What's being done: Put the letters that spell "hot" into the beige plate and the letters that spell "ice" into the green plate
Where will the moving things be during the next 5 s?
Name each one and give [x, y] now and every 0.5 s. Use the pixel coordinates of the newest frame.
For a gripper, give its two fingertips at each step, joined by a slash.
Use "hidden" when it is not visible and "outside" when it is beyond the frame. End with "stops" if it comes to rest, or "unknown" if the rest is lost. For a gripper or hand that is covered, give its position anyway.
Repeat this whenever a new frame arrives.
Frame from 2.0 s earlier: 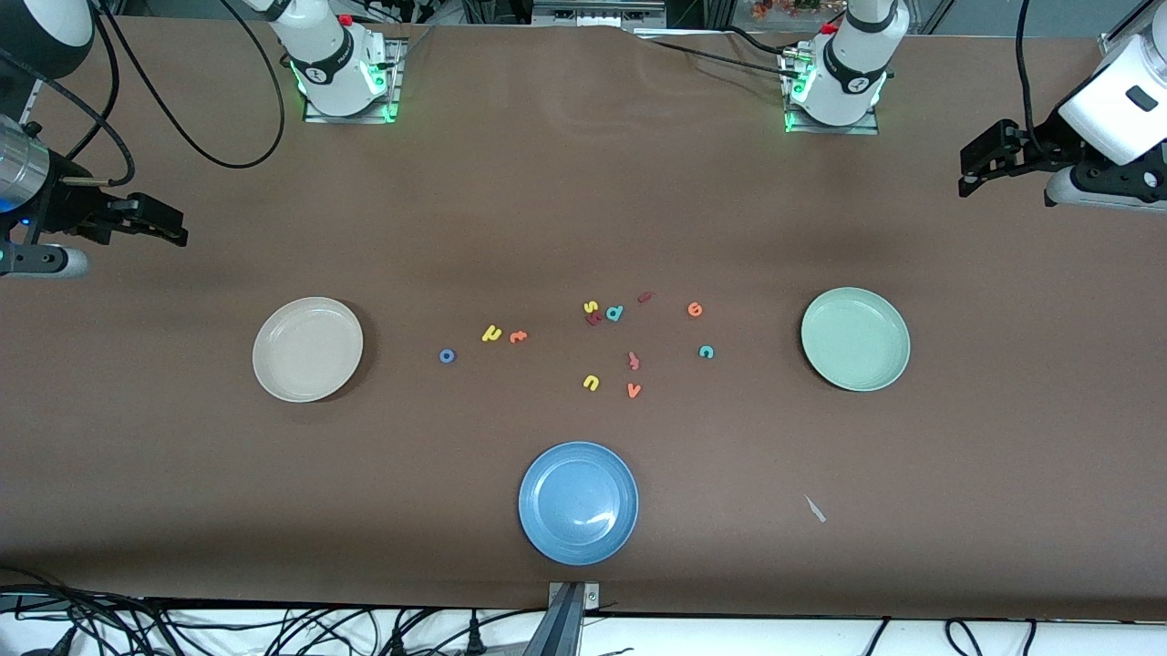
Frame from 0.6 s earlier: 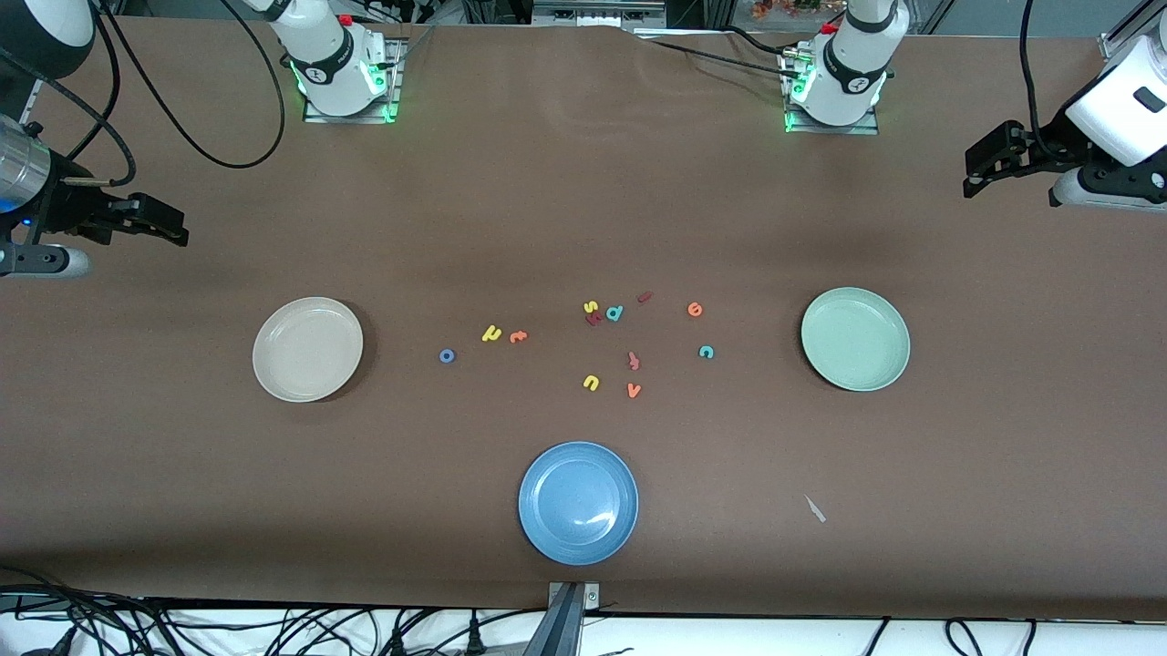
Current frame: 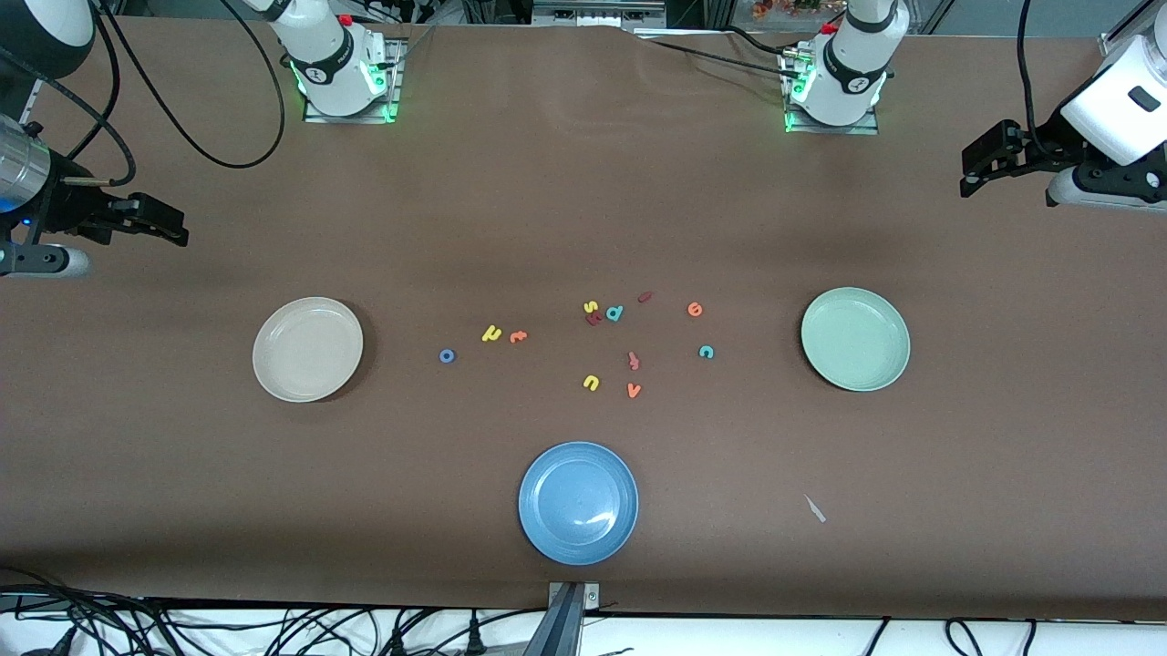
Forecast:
robot's left gripper: [964, 190]/[1042, 199] [964, 190]/[1042, 199] [964, 190]/[1042, 199] [964, 190]/[1042, 199] [964, 190]/[1042, 199] [965, 190]/[1043, 199] [966, 190]/[1044, 199] [964, 189]/[1042, 198] [951, 180]/[1029, 190] [959, 178]/[1037, 187] [915, 198]/[986, 210]

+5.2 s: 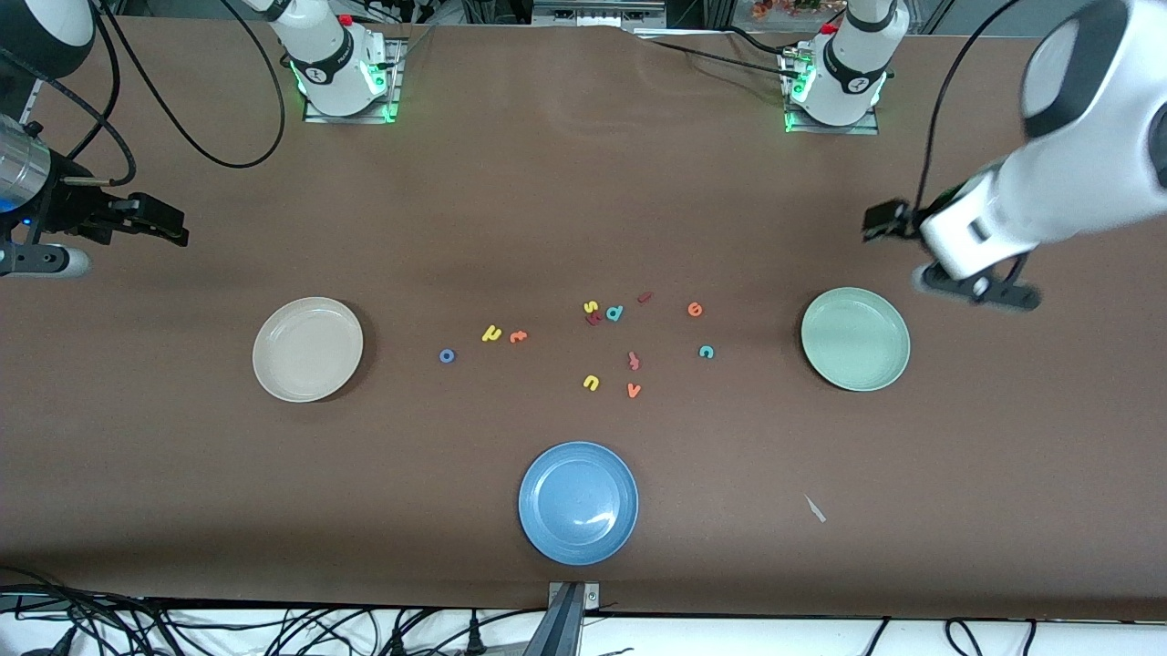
teal letter c: [706, 352] hidden hidden hidden hidden hidden hidden hidden [850, 352] hidden [850, 352]
robot's left gripper: [869, 235]/[932, 250] [748, 325]/[799, 343] [692, 348]/[737, 365] [688, 348]/[726, 360] [703, 354]/[714, 358] [713, 358]/[724, 362] [821, 363]/[833, 368] [854, 351]/[867, 357] [821, 341]/[860, 362] [735, 316]/[781, 329] [683, 314]/[728, 318]
robot's right gripper: [114, 239]/[184, 240] [116, 239]/[186, 240] [141, 247]/[209, 246] [264, 288]/[324, 294] [376, 339]/[426, 348] [406, 349]/[452, 358] [420, 352]/[463, 361] [433, 346]/[472, 353] [428, 349]/[464, 353] [435, 351]/[456, 354] [438, 352]/[454, 354]

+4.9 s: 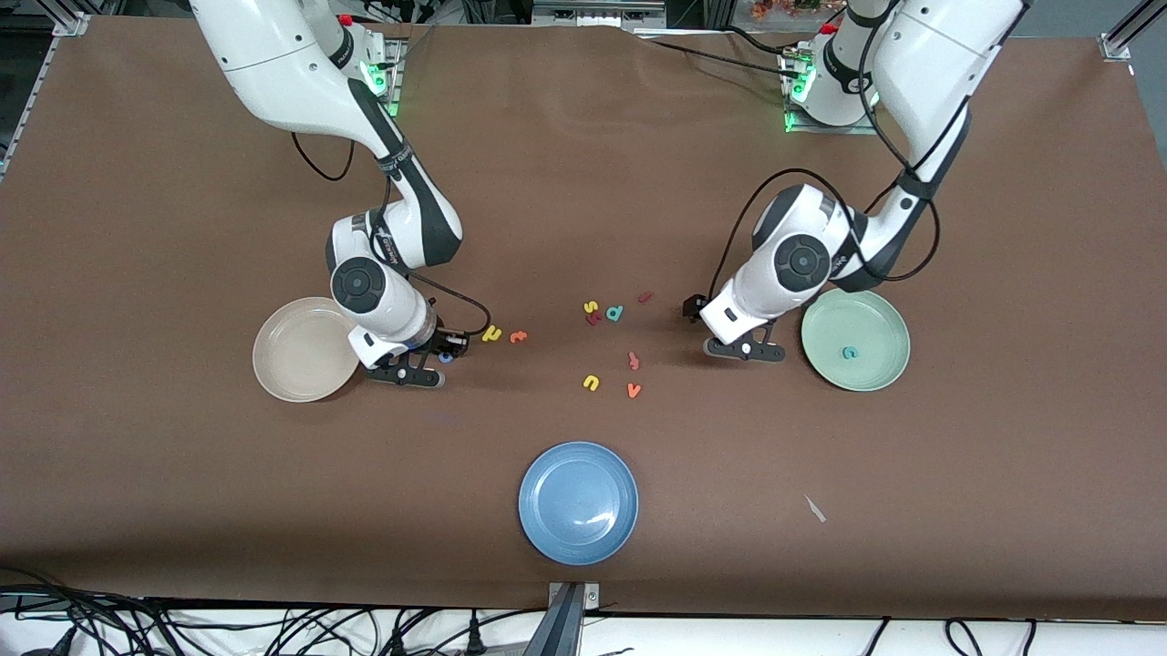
blue letter o: [447, 355] [447, 355] hidden hidden hidden [312, 332] stops
robot's left gripper: [692, 316]/[737, 322] [676, 306]/[708, 308] [682, 310]/[705, 312] [688, 313]/[701, 313] [768, 335]/[782, 337] [839, 344]/[852, 348] [806, 335]/[847, 348] [702, 295]/[749, 310] [636, 257]/[673, 277] [634, 280]/[654, 294] [639, 285]/[654, 296]
robot's right gripper: [438, 352]/[455, 354] [440, 351]/[454, 353] [416, 356]/[430, 357] [341, 347]/[355, 346] [293, 320]/[307, 318] [278, 324]/[323, 321] [349, 323]/[393, 339] [416, 321]/[451, 350] [456, 319]/[484, 353] [467, 321]/[493, 356] [470, 320]/[496, 355]

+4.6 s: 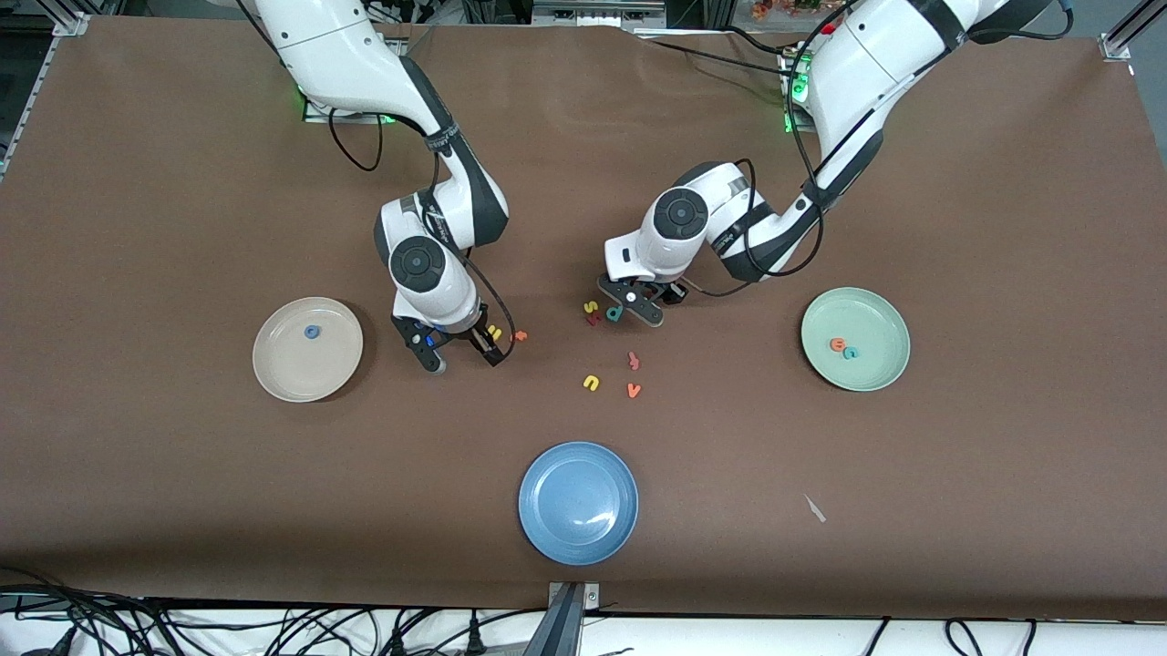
yellow letter h: [490, 333] hidden hidden hidden hidden hidden hidden hidden hidden hidden [330, 323]
robot's left gripper: [634, 280]/[654, 294] [640, 285]/[654, 295] [646, 294]/[648, 296] [690, 317]/[693, 319] [810, 351]/[813, 354] [840, 333]/[843, 335] [839, 330]/[859, 344] [823, 320]/[868, 351] [806, 284]/[860, 317] [879, 290]/[948, 313] [930, 260]/[1006, 276]
robot's right gripper: [468, 320]/[494, 356] [471, 320]/[497, 355] [476, 320]/[502, 353] [483, 327]/[501, 350] [487, 331]/[499, 347] [490, 335]/[497, 344] [474, 337]/[483, 346] [409, 340]/[421, 347] [342, 324]/[355, 329] [303, 322]/[318, 326] [288, 314]/[325, 333]

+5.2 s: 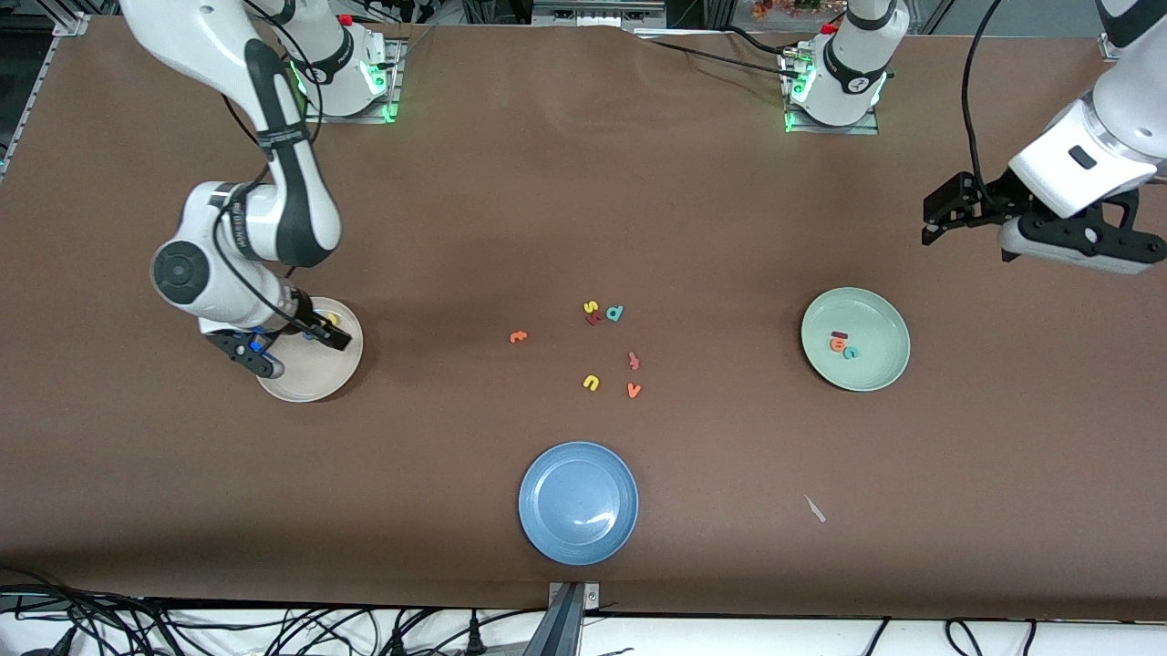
robot's left gripper: [926, 238]/[999, 254] [926, 232]/[996, 245] [934, 227]/[1004, 240] [952, 224]/[1023, 234] stops
robot's right gripper: [307, 313]/[345, 339] [408, 313]/[433, 353] [462, 308]/[480, 351] [488, 304]/[502, 347] [501, 306]/[516, 348] [507, 311]/[522, 352] [511, 316]/[527, 356] [511, 319]/[527, 357] [517, 327]/[527, 349] stops

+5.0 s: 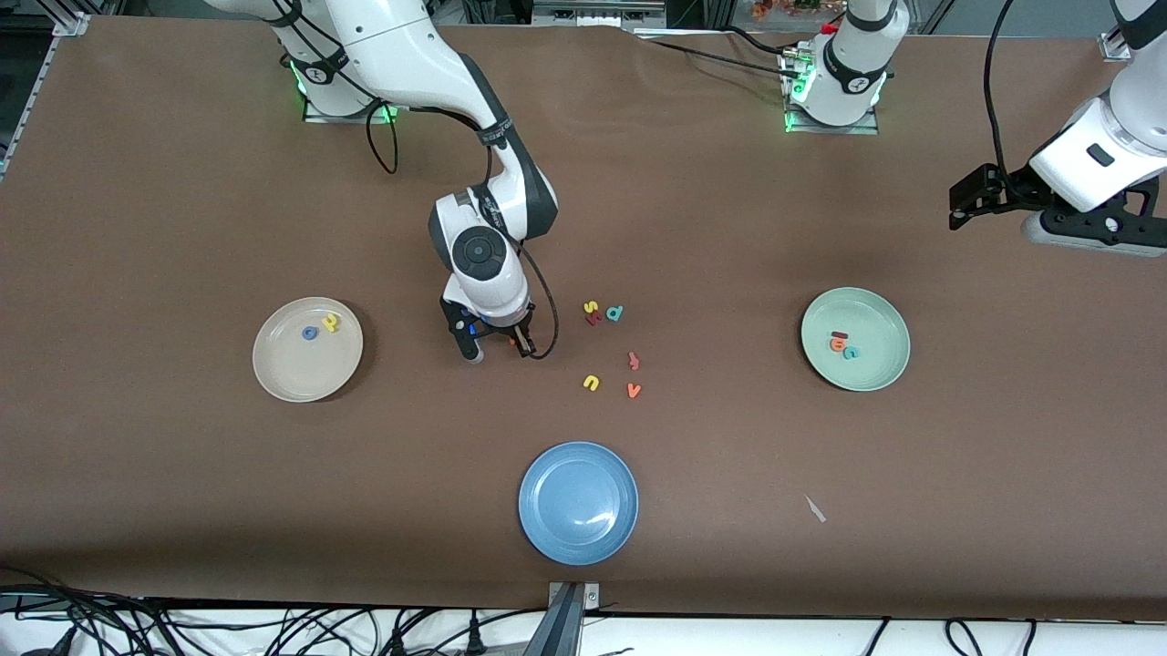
robot's left gripper: [953, 223]/[1026, 233] [953, 223]/[1025, 233] [953, 223]/[1025, 232] [954, 222]/[1027, 232] [939, 219]/[1012, 231] [940, 218]/[1013, 230] [939, 217]/[1012, 229] [937, 214]/[1009, 226] [936, 210]/[1008, 222] stops
robot's right gripper: [520, 335]/[524, 342] [510, 332]/[514, 340] [458, 330]/[466, 335] [378, 324]/[388, 328] [313, 318]/[322, 320] [292, 330]/[314, 333] [292, 327]/[341, 338] [309, 316]/[357, 331] [283, 318]/[334, 327] [215, 284]/[271, 290] [157, 206]/[222, 209]

